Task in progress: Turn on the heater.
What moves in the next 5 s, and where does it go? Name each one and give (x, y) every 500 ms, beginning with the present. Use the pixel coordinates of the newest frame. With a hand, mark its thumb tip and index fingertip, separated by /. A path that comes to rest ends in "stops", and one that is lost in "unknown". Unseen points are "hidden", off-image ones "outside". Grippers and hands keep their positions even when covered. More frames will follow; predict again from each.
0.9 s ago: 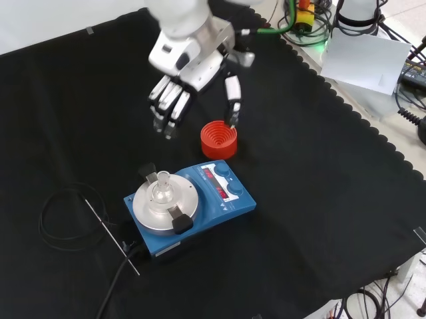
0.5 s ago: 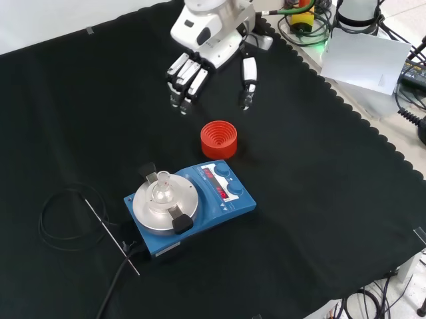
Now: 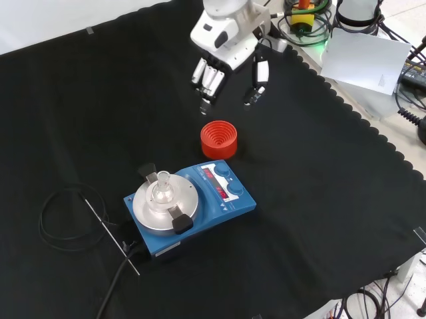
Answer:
five-fingered robot hand: (247, 104)/(204, 112) (252, 115)/(219, 128) (255, 127)/(226, 145) (255, 136)/(226, 159) (258, 141)/(230, 167) (261, 146)/(234, 175) (262, 150)/(236, 180) (261, 152)/(236, 182) (260, 153)/(235, 184) stops

